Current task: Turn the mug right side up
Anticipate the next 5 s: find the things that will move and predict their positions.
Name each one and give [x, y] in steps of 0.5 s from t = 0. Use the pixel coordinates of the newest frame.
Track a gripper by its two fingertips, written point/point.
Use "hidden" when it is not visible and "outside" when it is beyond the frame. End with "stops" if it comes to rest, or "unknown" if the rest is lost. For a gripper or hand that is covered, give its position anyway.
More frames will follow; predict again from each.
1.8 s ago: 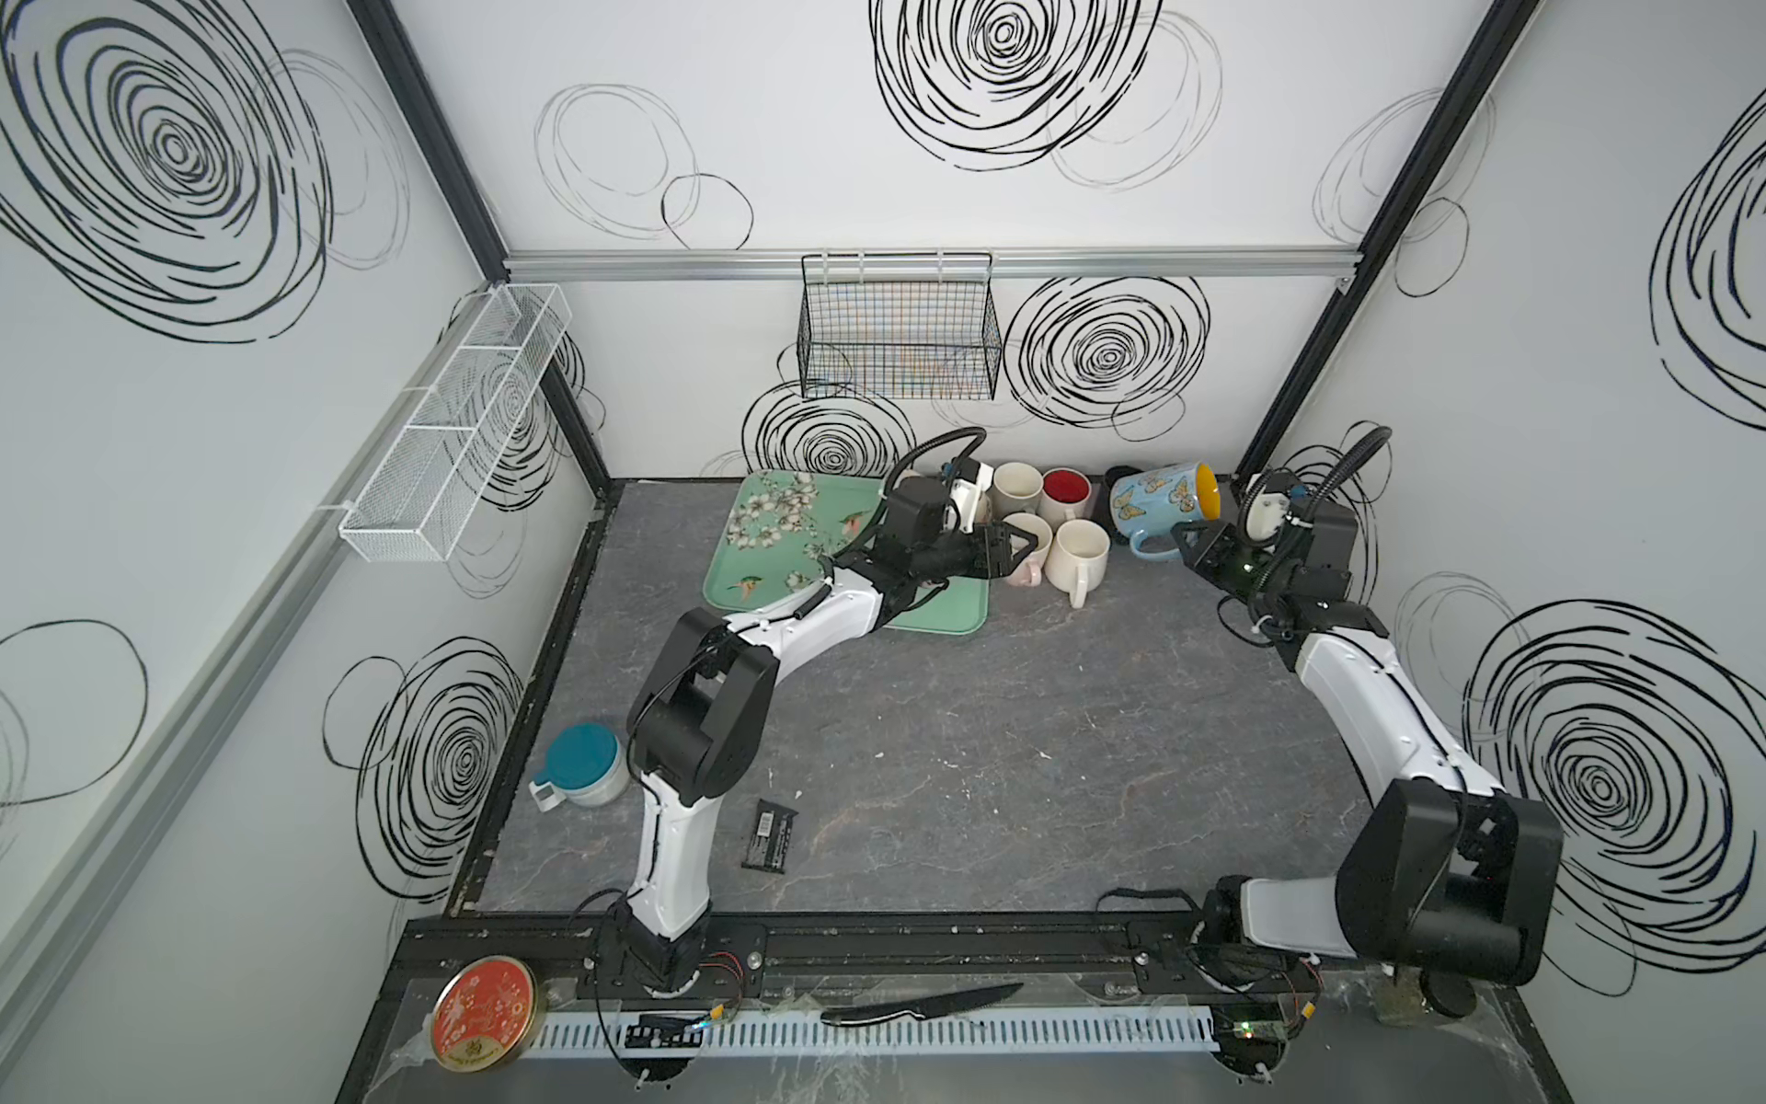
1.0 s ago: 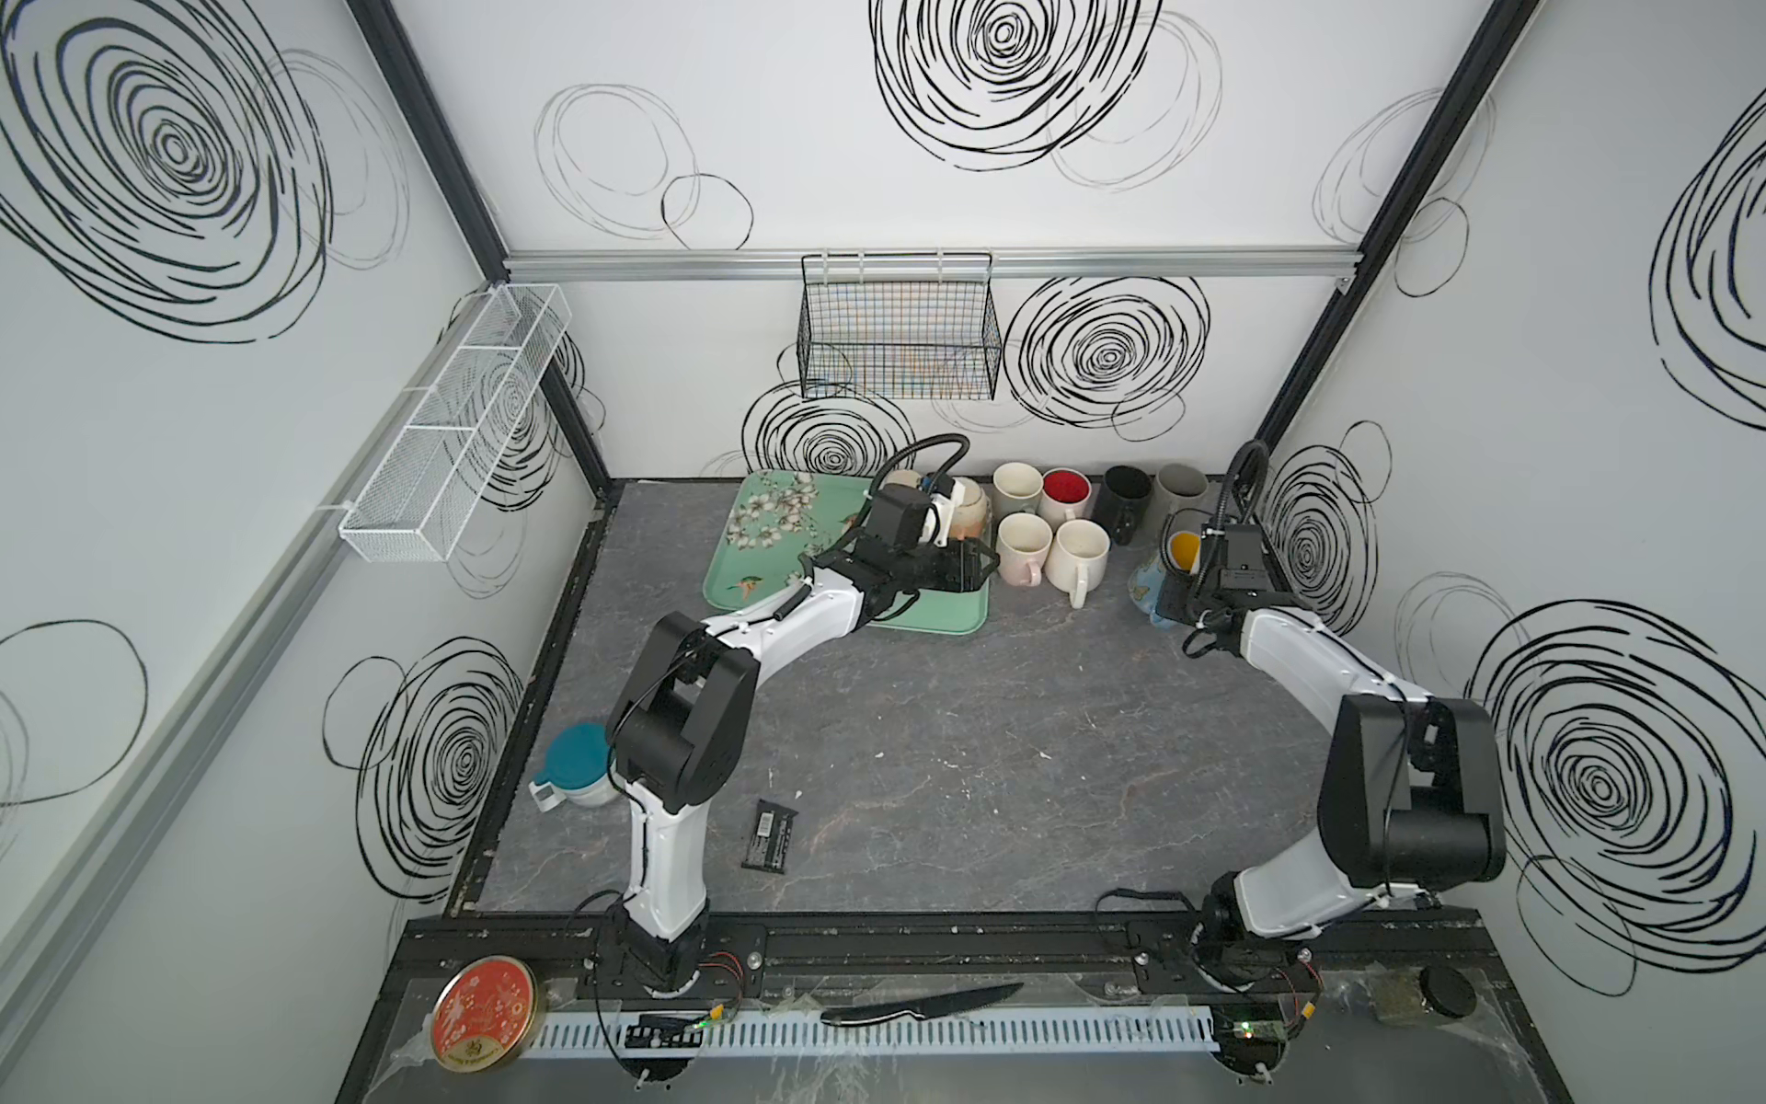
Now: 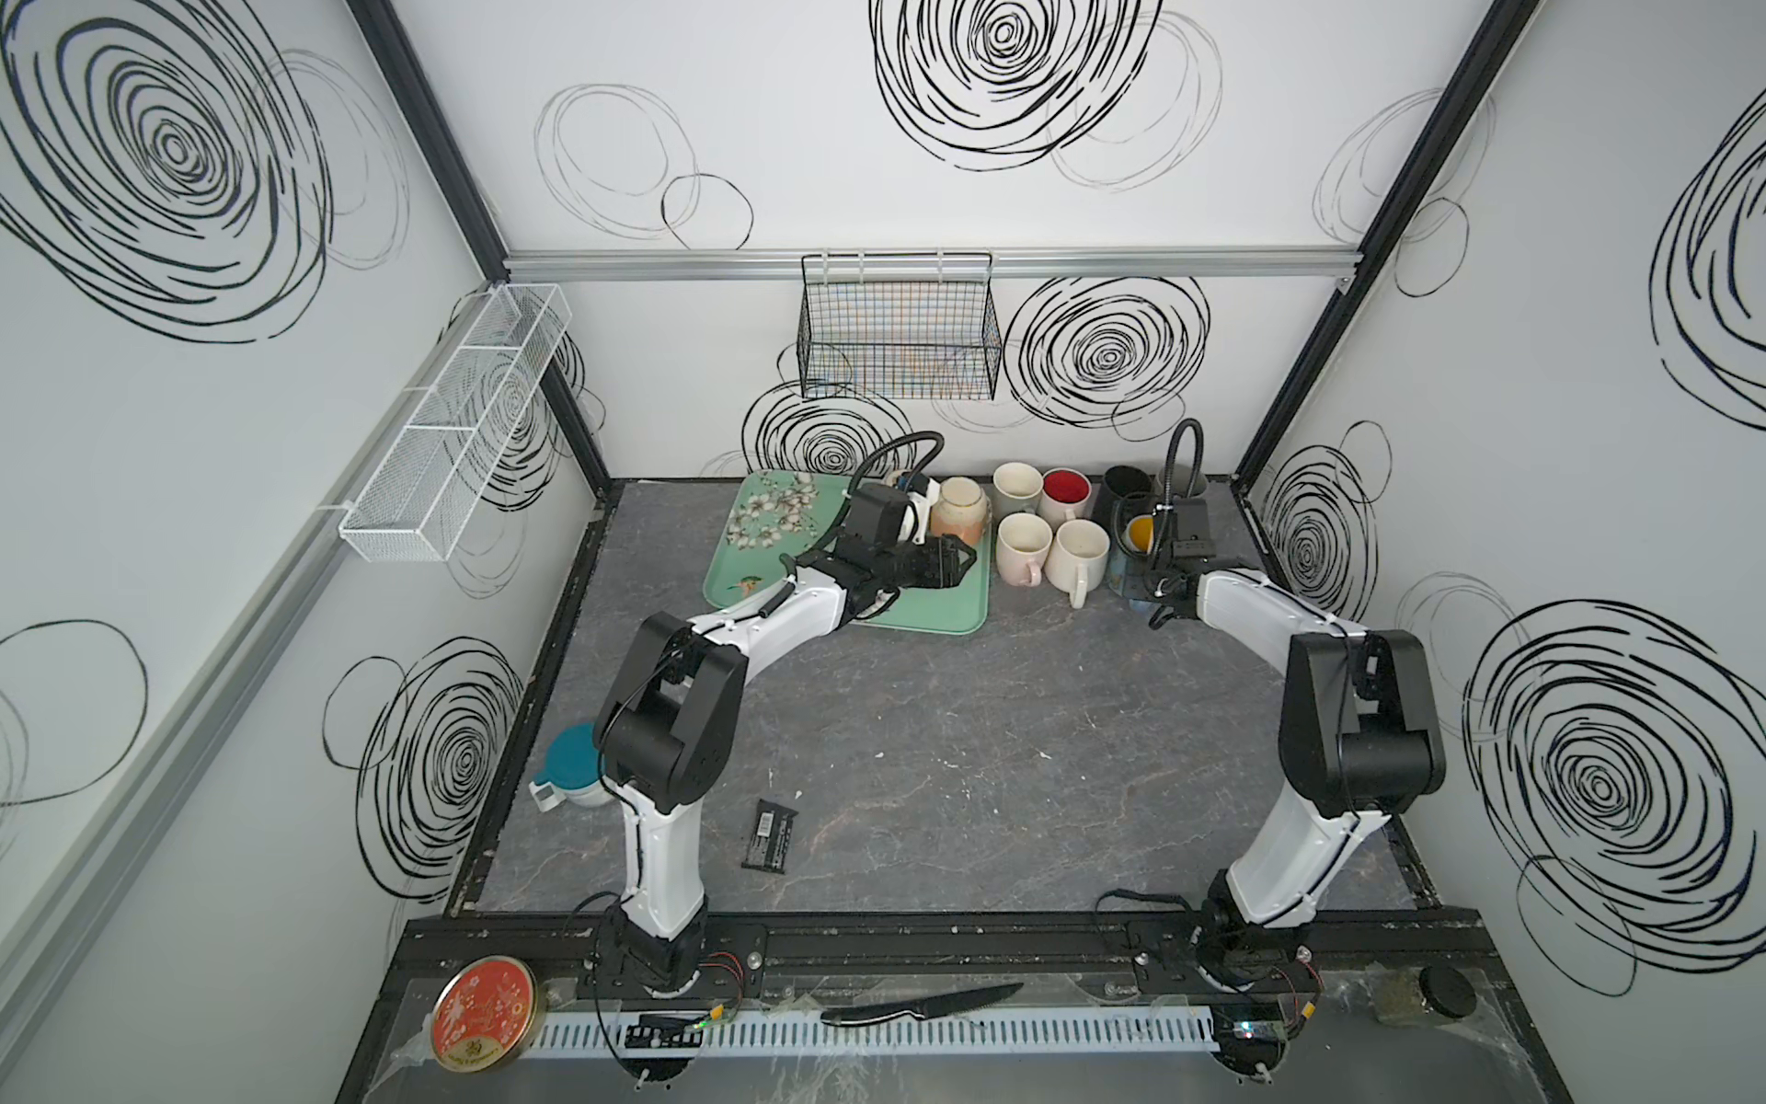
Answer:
cream mug: [905, 505] [905, 505] [905, 505] [905, 505] [913, 530] [923, 559] [925, 572] [934, 580] [946, 587] stops
left gripper: [974, 560]/[971, 546] [949, 555]/[946, 538] [898, 505]/[885, 487] [887, 487]/[874, 471] [896, 518]/[888, 503] [898, 541]/[893, 523] [905, 544]/[900, 526] [924, 563]/[915, 546] [907, 576]/[900, 559] [907, 599]/[911, 583] [926, 622]/[934, 605]
right gripper: [1134, 593]/[1137, 580] [1129, 593]/[1131, 574] [1099, 574]/[1100, 552] [1056, 567]/[1056, 547] [1021, 562]/[1023, 543] [977, 559]/[980, 540] [943, 559]/[946, 540] [937, 551]/[941, 533] [944, 554]/[949, 537] [965, 590]/[969, 574] [973, 613]/[976, 597]

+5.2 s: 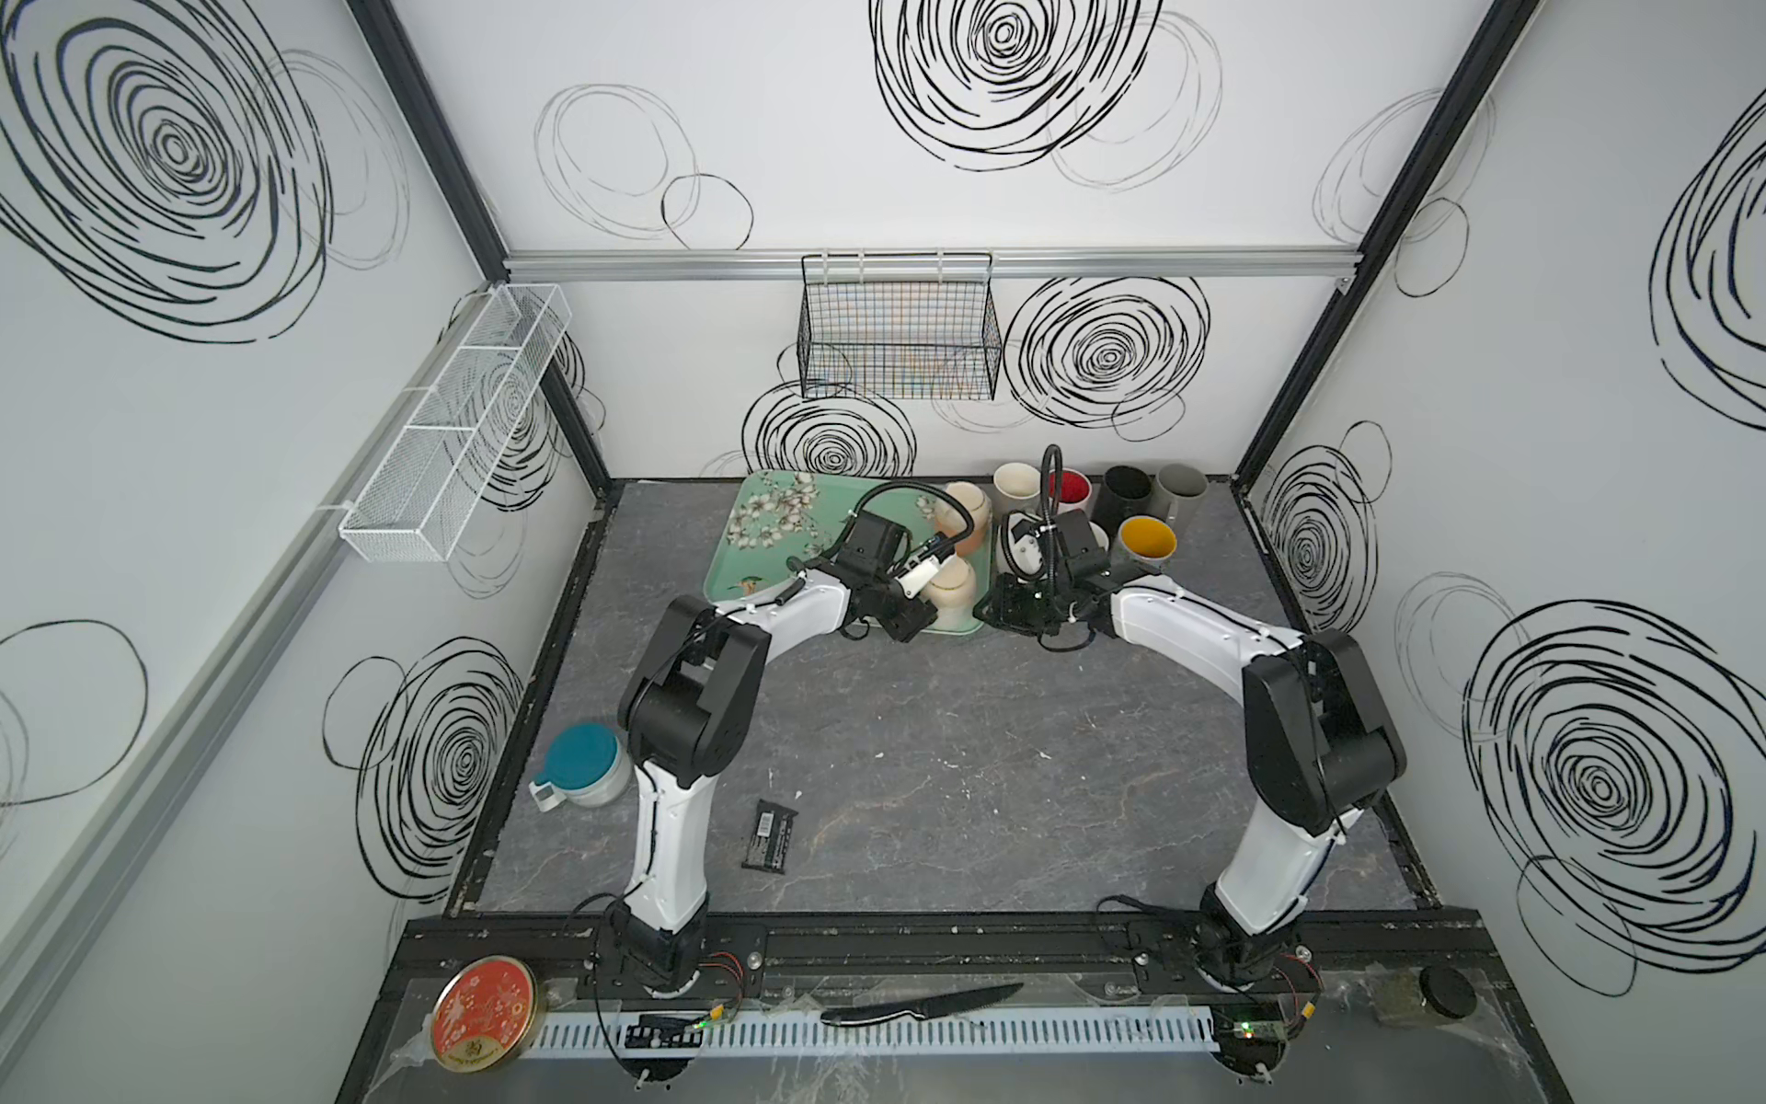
cream mug: [949, 588] [952, 585] [943, 582] [898, 566] [878, 535] [880, 499] [878, 468] [879, 460] [882, 453] [891, 453] [898, 450]
left gripper: [930, 624]/[938, 607] [930, 615]/[938, 602] [922, 614]/[929, 601] [884, 602]/[886, 591] [876, 572]/[872, 561] [883, 538]/[878, 528] [884, 510]/[878, 502] [885, 501]/[879, 493] [888, 494]/[882, 486] [897, 494]/[892, 486] [903, 497]/[898, 486]
right gripper: [974, 615]/[977, 599] [975, 614]/[978, 598] [977, 608]/[980, 592] [964, 597]/[968, 583] [946, 576]/[951, 562] [929, 556]/[935, 542] [916, 529]/[921, 513] [908, 514]/[912, 498] [903, 501]/[906, 486] stops

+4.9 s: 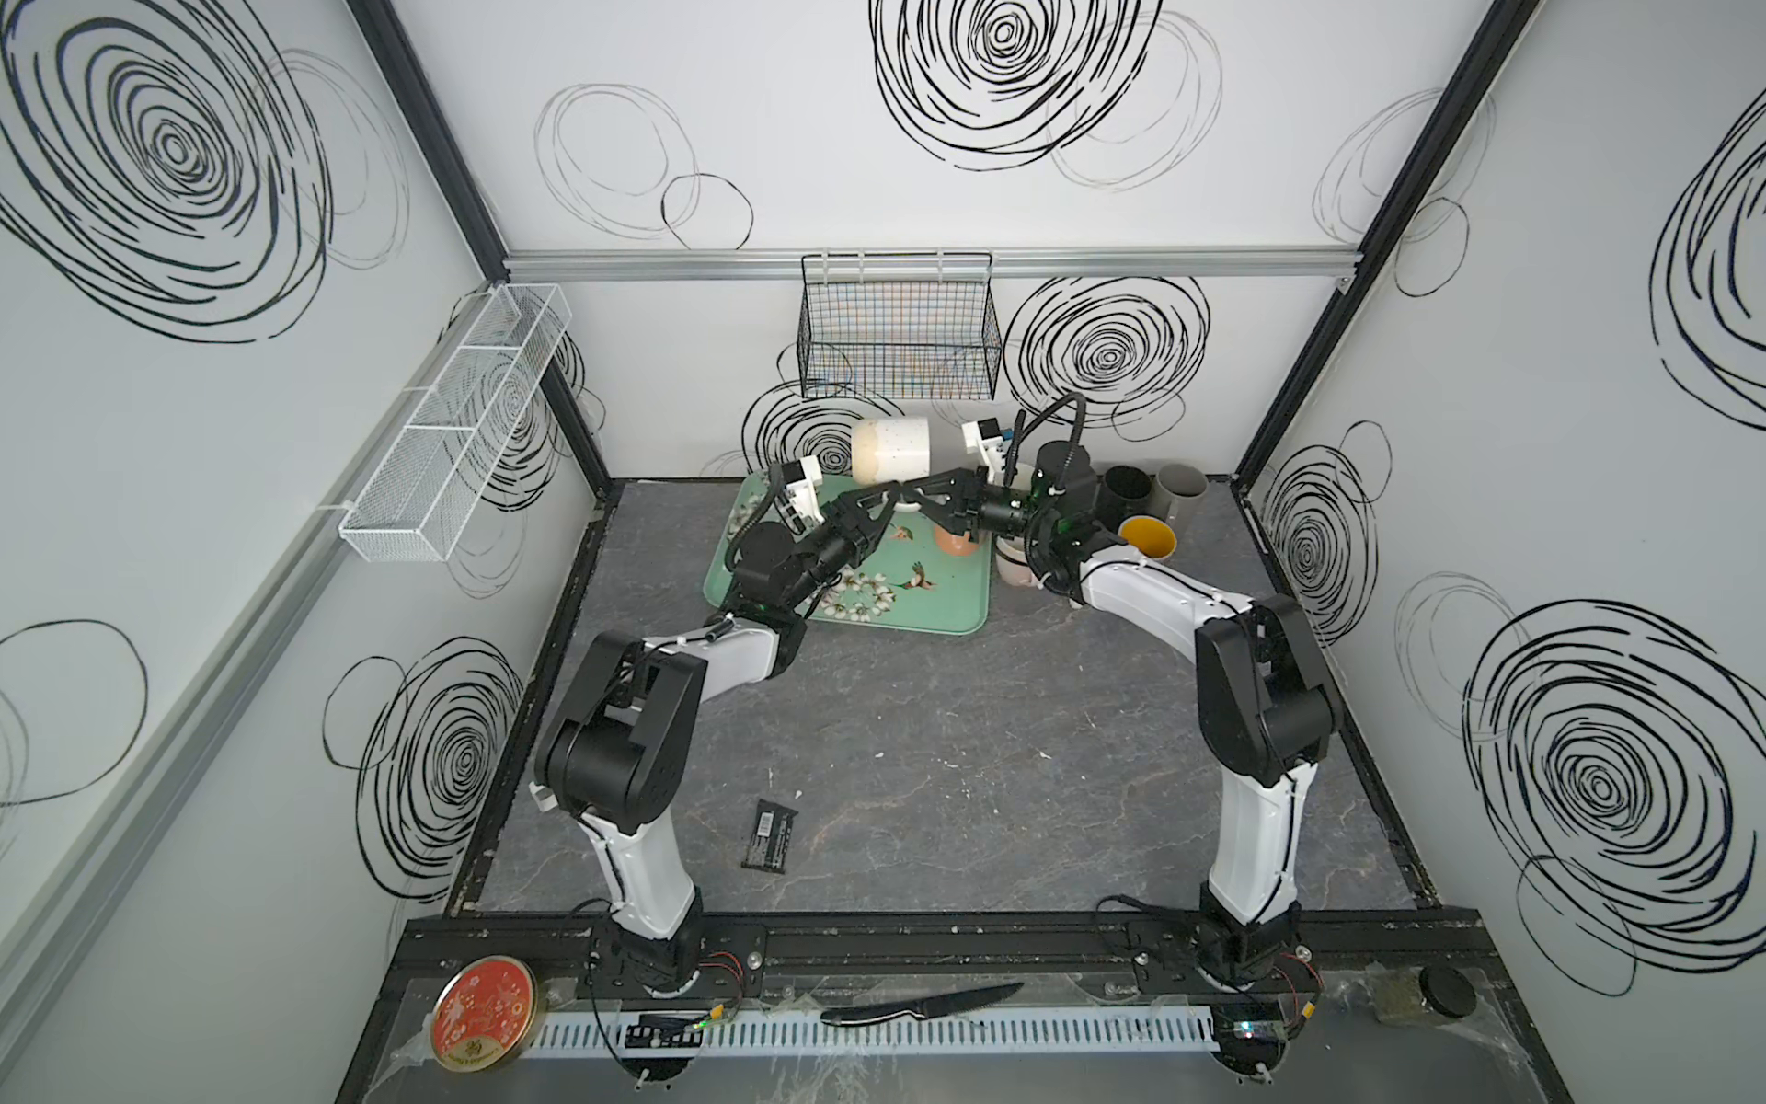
cream mug: [891, 453] [927, 442] [1079, 446] [1221, 492] [1247, 558] [1220, 572] [1201, 563] stops
left gripper: [900, 494]/[894, 486] [916, 508]/[913, 489] [952, 526]/[951, 502] [971, 543]/[969, 523] [972, 553]/[970, 536] [970, 553]/[967, 538] [965, 555]/[962, 539] [950, 558]/[947, 537] [921, 543]/[915, 519] [919, 521]/[910, 500] [933, 507]/[923, 489]
right gripper: [905, 494]/[908, 486] [933, 486]/[938, 475] [1080, 496]/[1086, 485] [1213, 539]/[1220, 528] [1238, 591]/[1245, 578] [1214, 592]/[1220, 578] [1196, 580]/[1201, 566] [1185, 571]/[1190, 557] [1174, 551]/[1178, 533] [1125, 524]/[1128, 505] [1043, 510]/[1046, 491]

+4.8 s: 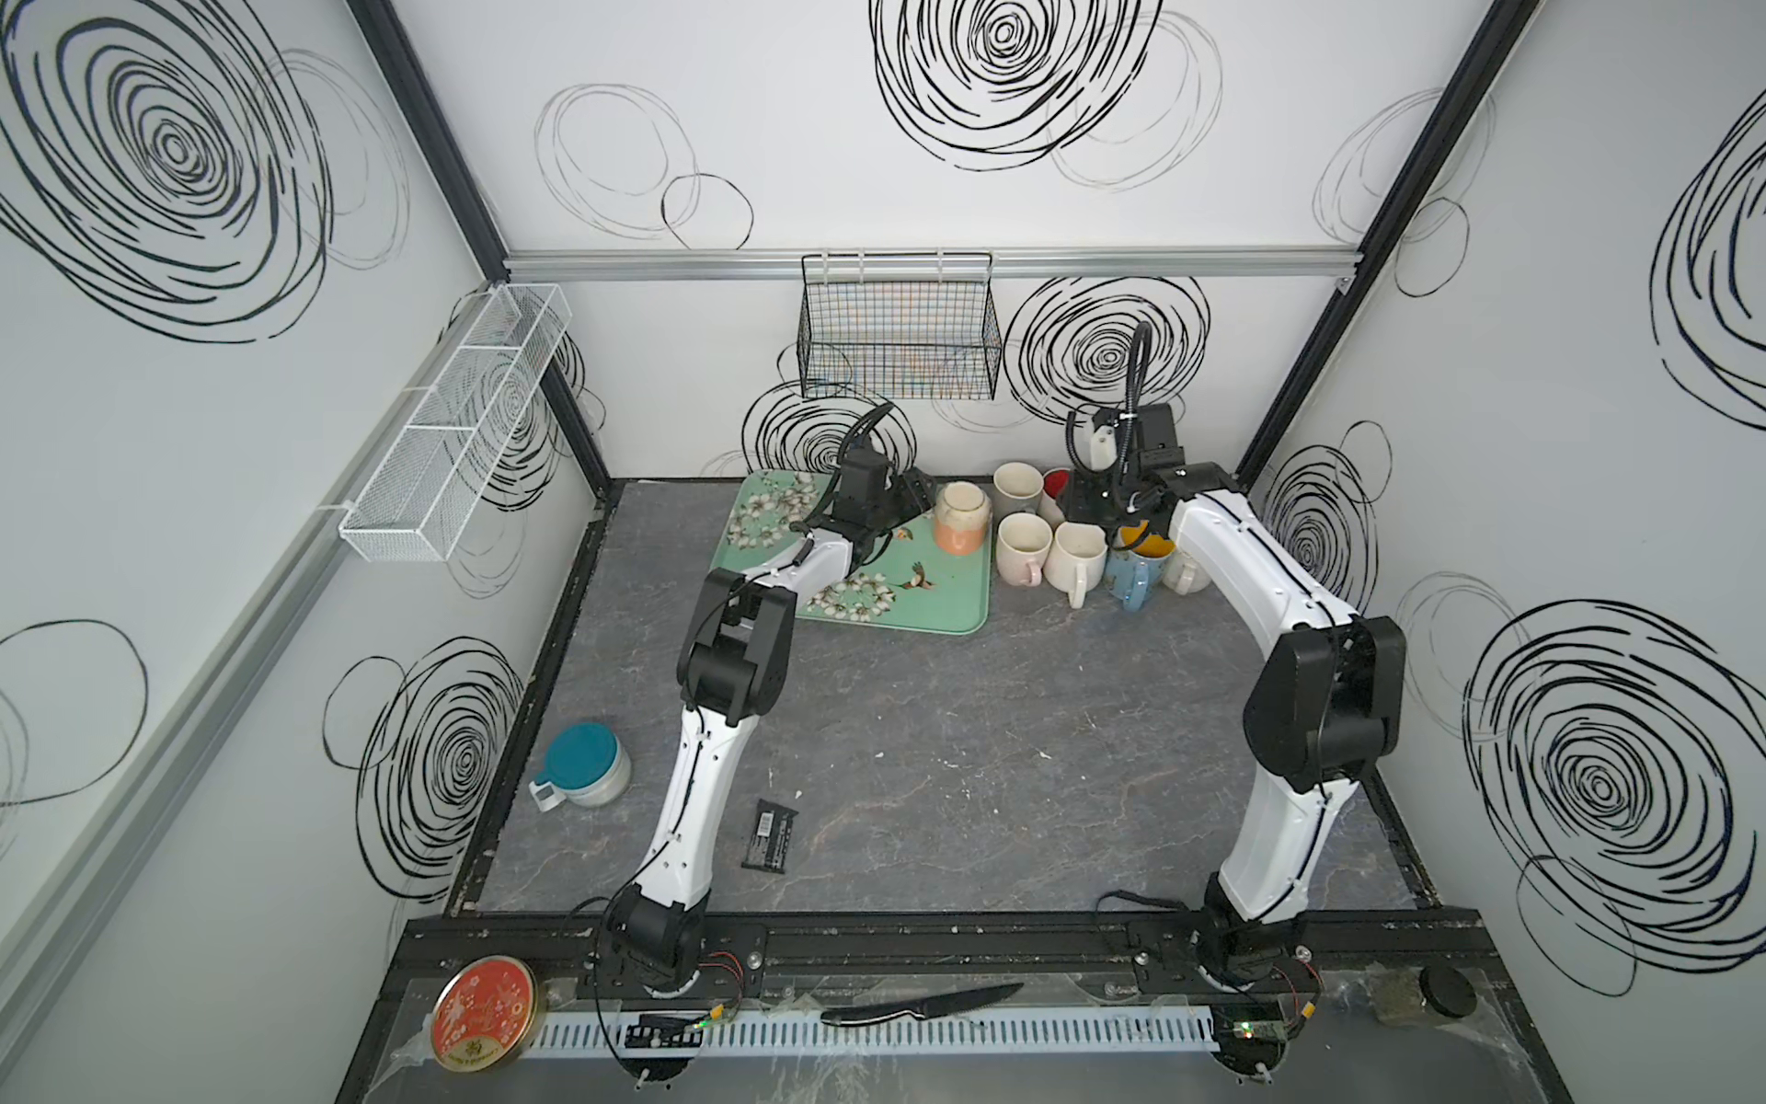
orange and cream mug: [960, 516] [952, 529] [944, 541] [926, 559] [908, 577] [908, 577] [908, 577] [900, 574] [880, 566] [882, 566] [906, 567]
left gripper: [933, 502]/[922, 483] [934, 515]/[926, 497] [935, 527]/[930, 511] [909, 539]/[902, 521] [878, 556]/[872, 536] [903, 584]/[892, 565] [923, 609]/[912, 592] [905, 598]/[892, 582] [869, 582]/[858, 566] [863, 545]/[855, 528] [899, 534]/[892, 516]
right gripper: [1062, 511]/[1065, 491] [1014, 509]/[1018, 491] [966, 508]/[971, 491] [943, 530]/[949, 513] [928, 553]/[933, 537] [928, 527]/[934, 510] [919, 528]/[925, 512] [915, 558]/[921, 541] [900, 585]/[905, 569] [918, 546]/[924, 529] [917, 522]/[923, 505]

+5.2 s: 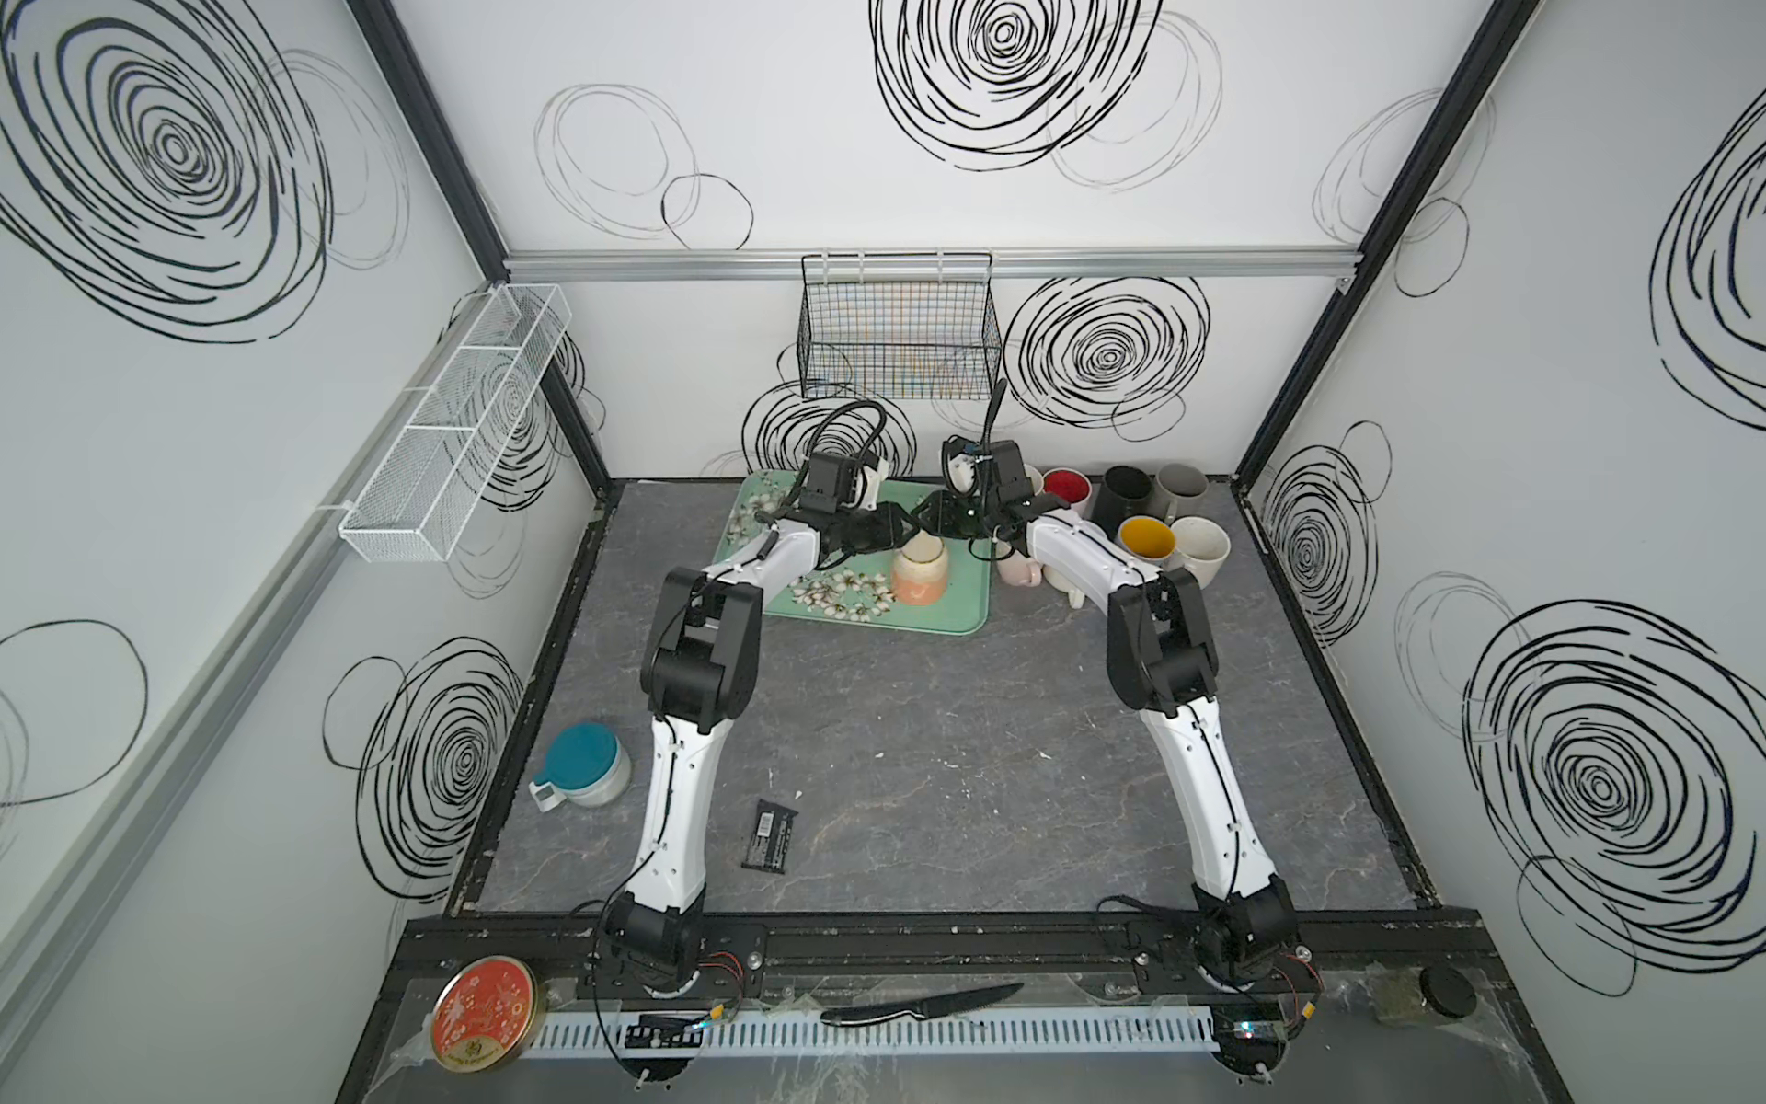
orange and cream mug: [922, 569] [916, 588] [905, 588] [901, 579] [889, 568] [890, 566] [891, 561] [877, 538] [864, 515] [874, 489] [889, 479]
left gripper: [916, 533]/[911, 513] [902, 563]/[897, 546] [908, 618]/[900, 602] [906, 593]/[895, 574] [890, 572]/[881, 555] [893, 586]/[893, 571] [898, 600]/[905, 586] [891, 578]/[893, 566] [884, 556]/[880, 545] [898, 532]/[891, 521] [913, 523]/[903, 514]
right gripper: [911, 522]/[916, 505] [922, 546]/[927, 530] [930, 563]/[935, 546] [925, 570]/[931, 553] [889, 582]/[895, 564] [906, 578]/[912, 562] [933, 569]/[938, 555] [934, 559]/[940, 545] [935, 549]/[941, 535] [909, 544]/[915, 528] [918, 539]/[923, 518]

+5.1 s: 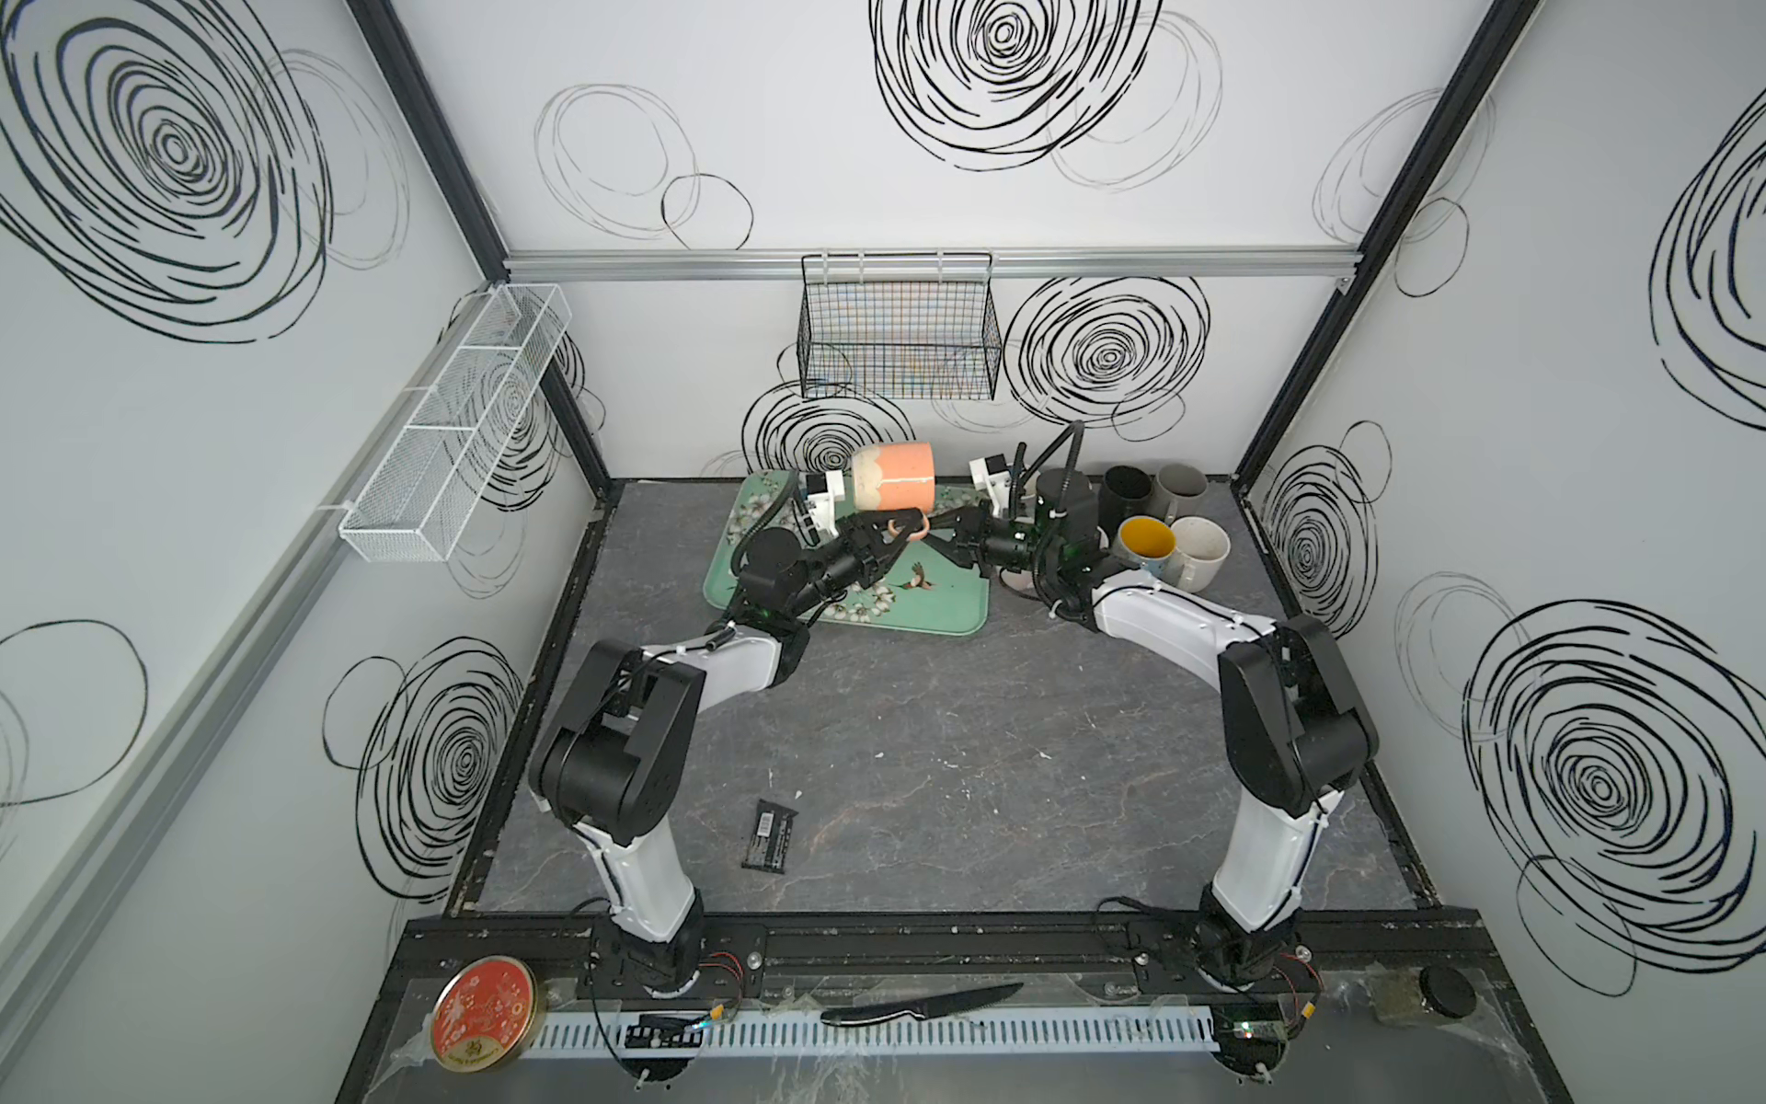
orange and cream mug: [891, 477] [891, 483] [890, 489] [888, 482] [888, 480] [885, 478] [880, 480] [876, 484] [873, 488] [874, 507] [872, 516]
right gripper: [922, 538]/[927, 516] [928, 536]/[930, 515] [930, 531]/[933, 512] [924, 527]/[927, 511] [922, 527]/[924, 510] [921, 528]/[923, 508] [916, 530]/[919, 511] [911, 535]/[914, 517] [906, 540]/[909, 523] [905, 556]/[910, 540] [902, 563]/[908, 546]

